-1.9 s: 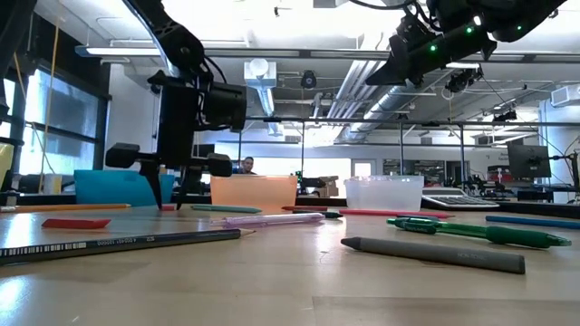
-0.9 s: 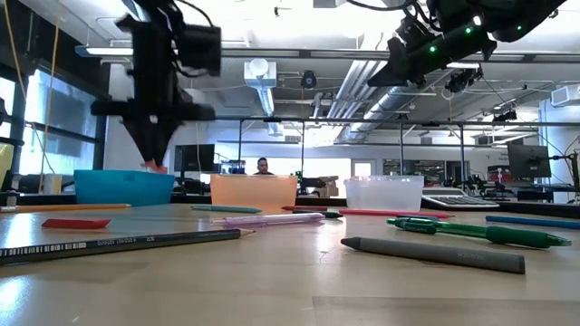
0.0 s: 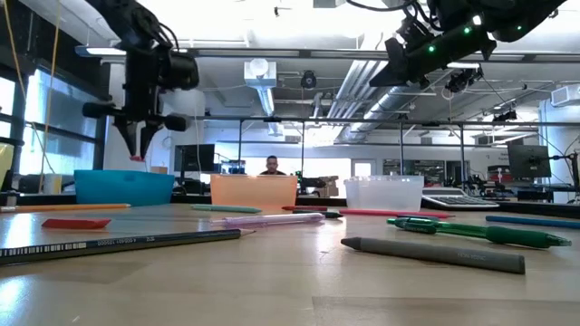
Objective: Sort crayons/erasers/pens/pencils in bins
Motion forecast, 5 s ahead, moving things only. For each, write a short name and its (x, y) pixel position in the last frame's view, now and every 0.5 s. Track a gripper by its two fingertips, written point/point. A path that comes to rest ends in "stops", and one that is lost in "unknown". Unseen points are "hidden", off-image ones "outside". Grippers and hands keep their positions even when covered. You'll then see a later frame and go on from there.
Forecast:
robot's left gripper: (135, 156)/(140, 157) (152, 156)/(155, 156) (163, 159)/(165, 158) (153, 165)/(154, 165) (169, 128)/(170, 128) (166, 141)/(166, 141) (171, 151)/(171, 151) (180, 147)/(180, 147) (139, 153)/(139, 153) (108, 179)/(115, 180) (87, 197)/(97, 199)
robot's right gripper: (369, 84)/(369, 84) (369, 84)/(369, 84) (369, 84)/(369, 84) (369, 84)/(369, 84) (368, 83)/(368, 83) (361, 79)/(361, 79) (364, 87)/(364, 87) (369, 102)/(369, 102) (367, 103)/(367, 103) (360, 87)/(360, 87) (360, 87)/(360, 87)

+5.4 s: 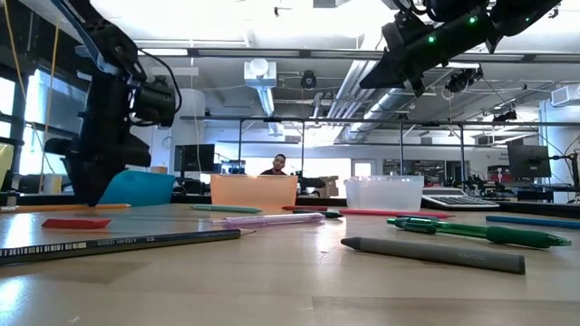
orange pencil: (64, 207) (64, 207) (66, 207) (93, 180) (104, 147) (48, 92) (14, 59) hidden hidden hidden hidden
robot's left gripper: (81, 203)/(89, 205) (81, 211)/(85, 212) (85, 207)/(87, 208) (110, 192)/(111, 192) (145, 143)/(147, 142) (84, 59)/(86, 58) outside outside outside outside outside

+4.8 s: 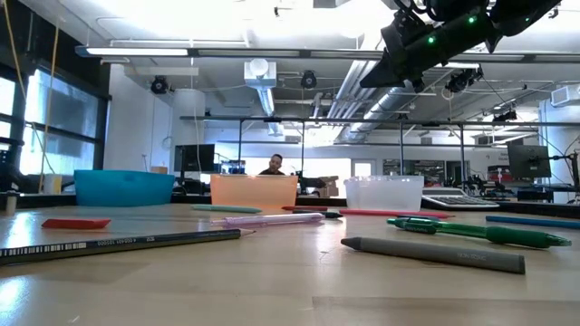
dark blue eraser: (418, 218) (418, 218) (418, 218) (418, 218) (418, 218) (418, 218) (418, 218) (418, 218) (406, 209) (392, 198) (385, 199)
robot's left gripper: outside (79, 41)/(81, 31) (199, 81)/(199, 80) (214, 139)/(214, 139) (226, 131)/(226, 131) stops
robot's right gripper: (360, 86)/(360, 86) (360, 85)/(360, 85) (359, 84)/(359, 84) (376, 100)/(376, 100) (386, 141)/(386, 141) (405, 176)/(405, 176) (426, 202)/(430, 204) (417, 219)/(431, 223) (421, 221)/(429, 224) (395, 198)/(402, 201) (380, 188)/(386, 191)

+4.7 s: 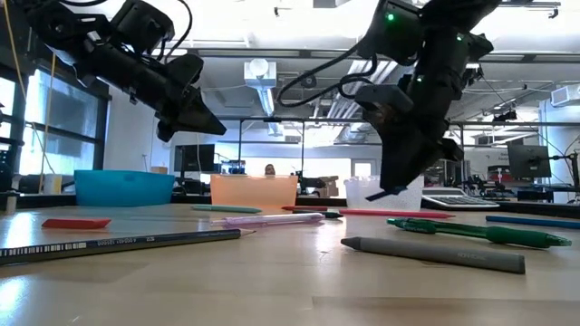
dark blue eraser: (386, 193) (384, 203) (382, 213) (382, 216) (377, 203) (327, 139) (308, 112) (301, 97) (296, 88) (289, 95) (242, 112)
robot's left gripper: (225, 132)/(225, 132) (225, 131)/(225, 131) (226, 131)/(226, 131) (226, 130)/(226, 130) (226, 128)/(226, 128) (234, 105)/(236, 97) (273, 94)/(277, 74) (294, 92)/(298, 72) (296, 92)/(298, 82) (293, 94)/(293, 94) (252, 108)/(253, 108)
robot's right gripper: (386, 189)/(393, 193) (380, 205)/(387, 206) (382, 215)/(395, 218) (382, 224)/(396, 226) (384, 212)/(389, 213) (325, 140)/(329, 144) (296, 86)/(299, 90) (299, 88)/(303, 92) (297, 85)/(299, 89) (294, 83)/(301, 90) (293, 82)/(301, 89)

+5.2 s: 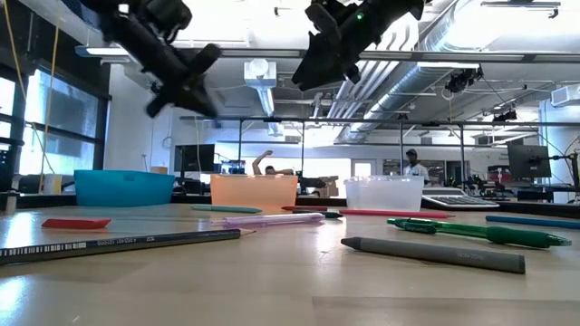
dark blue eraser: (214, 120) (185, 143) (155, 166) (149, 158) (146, 153) (154, 169) (159, 169) (169, 169) (156, 169) hidden hidden
robot's left gripper: (214, 117)/(215, 116) (166, 137)/(166, 137) (154, 164)/(154, 164) (153, 151)/(153, 151) (149, 150)/(149, 150) (154, 169)/(154, 169) (159, 164)/(159, 164) (174, 166)/(174, 166) (155, 162)/(156, 162) (152, 164)/(158, 165) (167, 127)/(169, 126)

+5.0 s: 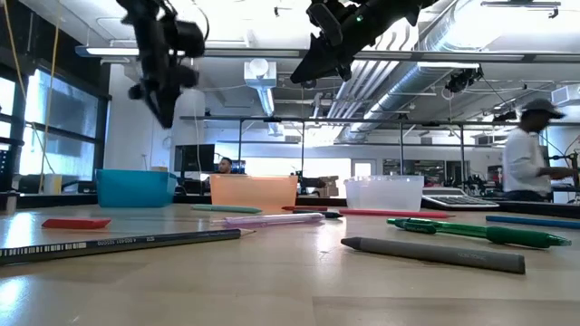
green pen: (479, 232) (479, 232) (479, 232) (479, 232) (479, 232) (479, 232) (479, 232) (479, 232) (483, 231) (446, 190) (393, 138)
robot's left gripper: (167, 127)/(169, 126) (168, 135)/(168, 135) (178, 163)/(178, 163) (148, 170)/(148, 170) (145, 131)/(145, 131) (194, 89)/(194, 89) (198, 91)/(198, 91) (200, 94)/(200, 94) (199, 95)/(199, 95) (199, 96)/(199, 96) (201, 91)/(201, 91)
robot's right gripper: (293, 81)/(293, 81) (293, 81)/(293, 81) (293, 81)/(293, 81) (293, 81)/(293, 81) (299, 89)/(299, 89) (323, 122)/(323, 122) (382, 147)/(382, 148) (436, 201)/(451, 205) (445, 244)/(459, 244) (433, 210)/(433, 210) (374, 116)/(375, 116)

